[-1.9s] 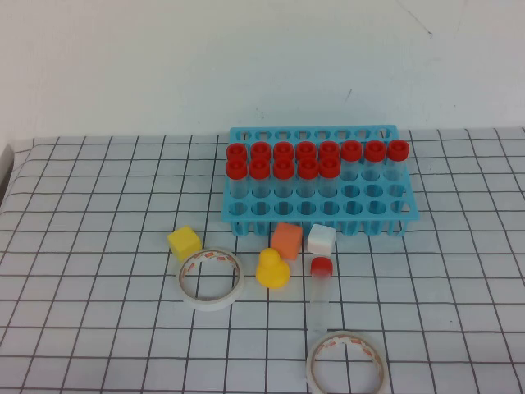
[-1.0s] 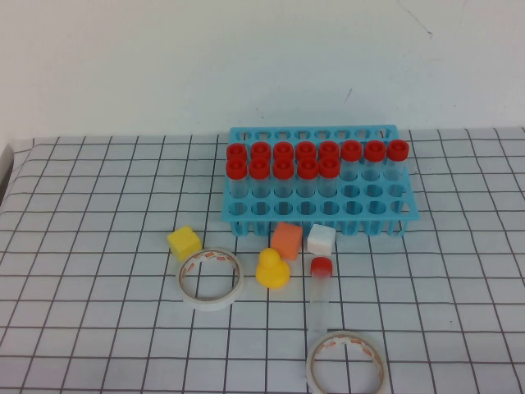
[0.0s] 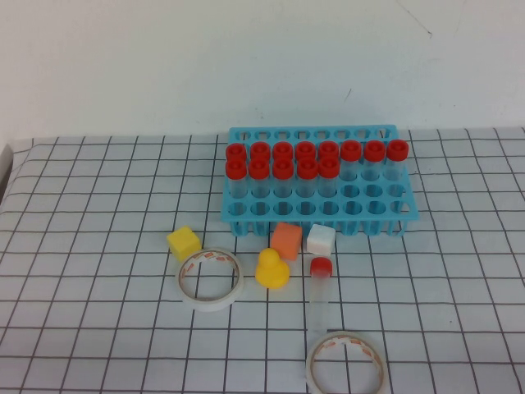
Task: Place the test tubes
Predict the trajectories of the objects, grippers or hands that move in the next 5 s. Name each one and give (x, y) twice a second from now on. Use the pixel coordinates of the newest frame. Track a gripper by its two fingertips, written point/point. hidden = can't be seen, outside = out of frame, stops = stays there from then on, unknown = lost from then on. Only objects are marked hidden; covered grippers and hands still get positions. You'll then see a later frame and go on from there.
clear test tube with red cap: (319, 296) (319, 296) (319, 296) (319, 296) (319, 297) (320, 297) (320, 298) (323, 300) (303, 273) (270, 271) (315, 224)
left gripper: outside (90, 281)/(98, 289) (154, 280)/(163, 295) (244, 285)/(263, 303) (286, 295)/(319, 306) (294, 298)/(327, 309) (302, 300)/(335, 312) (309, 303)/(328, 315) (283, 281)/(297, 294) (245, 297)/(266, 314) (296, 251)/(323, 268)

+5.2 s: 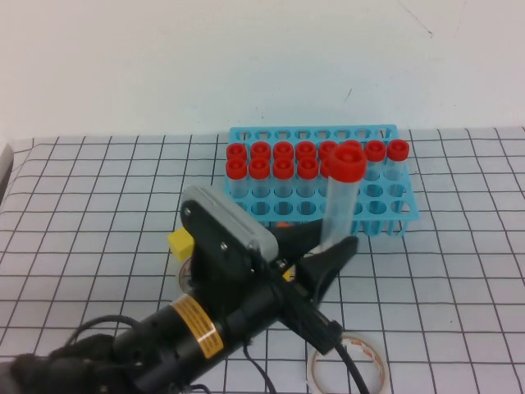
clear test tube with red cap: (341, 199) (355, 235) (355, 235) (356, 235) (356, 236) (368, 223) (418, 197) (425, 246) (426, 260) (427, 250) (429, 240)
left gripper: (325, 225)/(355, 242) (345, 262)/(372, 277) (345, 262)/(372, 276) (345, 262)/(372, 276) (344, 261)/(374, 278) (318, 258)/(349, 280) (213, 283)/(223, 294) (135, 328)/(144, 337) (86, 343)/(97, 352) (104, 362)/(111, 369) (121, 381)/(125, 386)
right gripper: outside (464, 236)/(486, 182) (355, 214)/(375, 170) (329, 217)/(345, 179) (333, 207)/(343, 184) (346, 194)/(357, 170) (395, 166)/(407, 135) (397, 217)/(403, 186) (397, 230)/(402, 199) (399, 217)/(407, 188) (400, 204)/(412, 177)

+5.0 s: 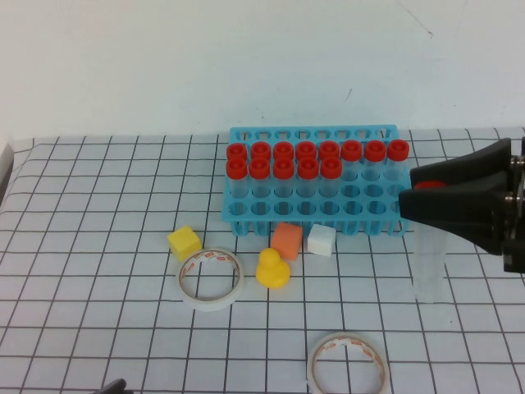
clear test tube with red cap: (429, 240) (465, 186) (413, 168) (368, 154) (356, 159) (352, 167) (354, 167) (354, 169) (353, 174) (352, 179) (352, 182)
left gripper: (121, 381)/(125, 386) (121, 381)/(125, 386) (121, 386)/(126, 389) (121, 390)/(128, 392) stops
right gripper: (400, 204)/(412, 177) (454, 146)/(471, 135) (399, 133)/(421, 122) (353, 124)/(379, 113) (341, 128)/(366, 119) (338, 138)/(362, 129) (340, 136)/(363, 128) (342, 140)/(365, 131) (344, 129)/(374, 122) (346, 119)/(383, 112) (382, 94)/(409, 86)

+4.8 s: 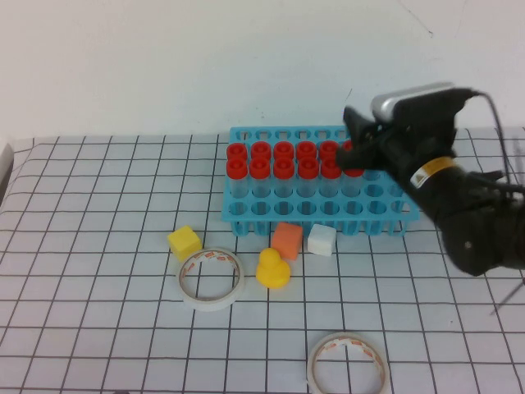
left gripper: (121, 392)/(128, 392) (121, 392)/(128, 392) (121, 392)/(128, 392) (121, 392)/(128, 392) (121, 392)/(128, 392) (121, 392)/(128, 392) (121, 392)/(128, 392) (121, 392)/(128, 392) (121, 392)/(128, 392) (64, 337)/(73, 344) (19, 354)/(29, 360)
right gripper: (348, 113)/(389, 107) (417, 76)/(430, 66) outside outside outside outside outside outside outside outside outside

